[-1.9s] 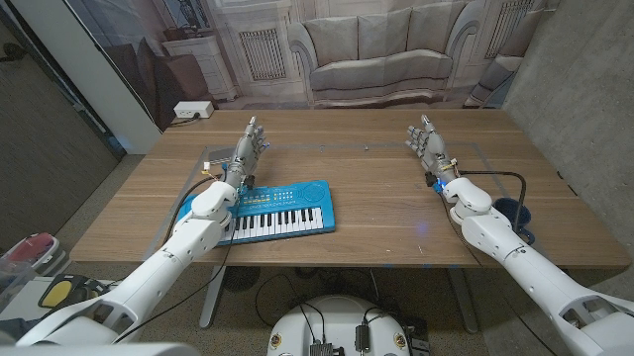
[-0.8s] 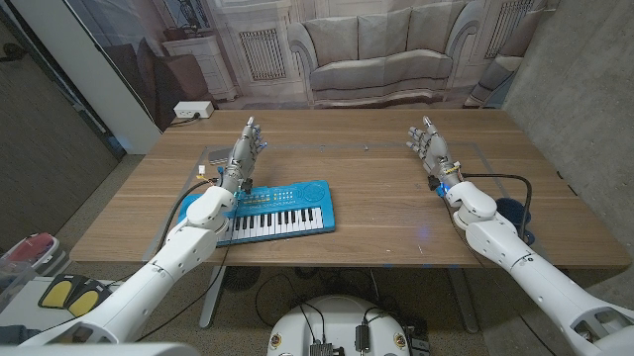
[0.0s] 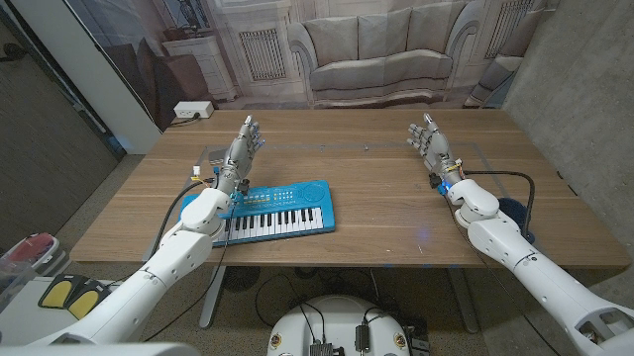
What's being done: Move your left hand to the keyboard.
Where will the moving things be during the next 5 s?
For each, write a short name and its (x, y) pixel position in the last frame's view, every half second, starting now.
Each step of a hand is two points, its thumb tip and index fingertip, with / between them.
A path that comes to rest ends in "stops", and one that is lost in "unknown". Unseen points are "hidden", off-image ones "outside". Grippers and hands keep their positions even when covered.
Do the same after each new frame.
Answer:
left robot hand: (250, 117)/(257, 124) (246, 117)/(253, 123) (242, 118)/(249, 122) (240, 119)/(247, 122) (239, 121)/(245, 123) (236, 123)/(242, 123) (233, 125)/(239, 124) (233, 129)/(240, 127) (231, 134)/(238, 130) (230, 139)/(236, 134) (228, 144)/(233, 139)

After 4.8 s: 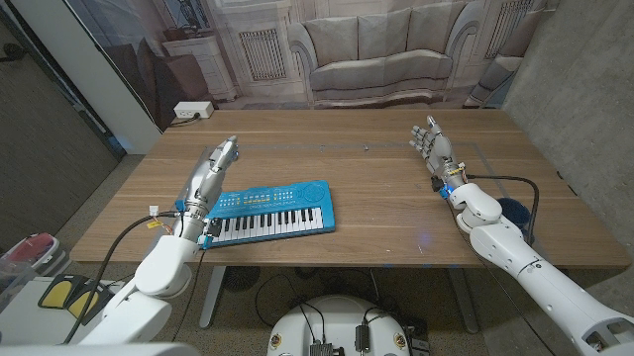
left robot hand: (230, 142)/(235, 137) (226, 147)/(229, 140) (223, 151)/(224, 142) (225, 151)/(222, 140) (227, 151)/(219, 139) (230, 151)/(217, 138) (234, 155)/(216, 141) (239, 159)/(216, 143) (244, 162)/(218, 145) (248, 163)/(219, 145) (251, 166)/(220, 147)

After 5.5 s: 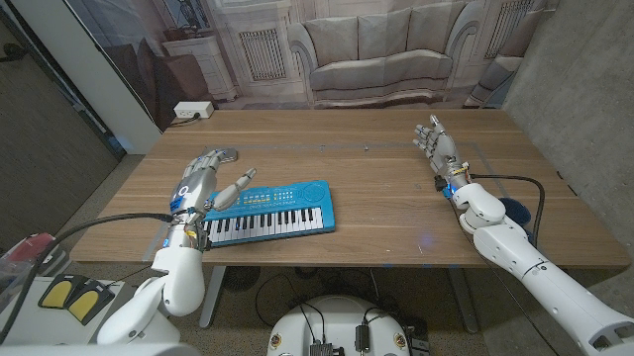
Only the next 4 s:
left robot hand: (255, 169)/(224, 150) (259, 174)/(229, 154) (264, 178)/(234, 158) (267, 182)/(238, 161) (270, 187)/(243, 164) (273, 191)/(248, 167) (276, 195)/(250, 172) (278, 199)/(253, 177) (279, 203)/(256, 181)

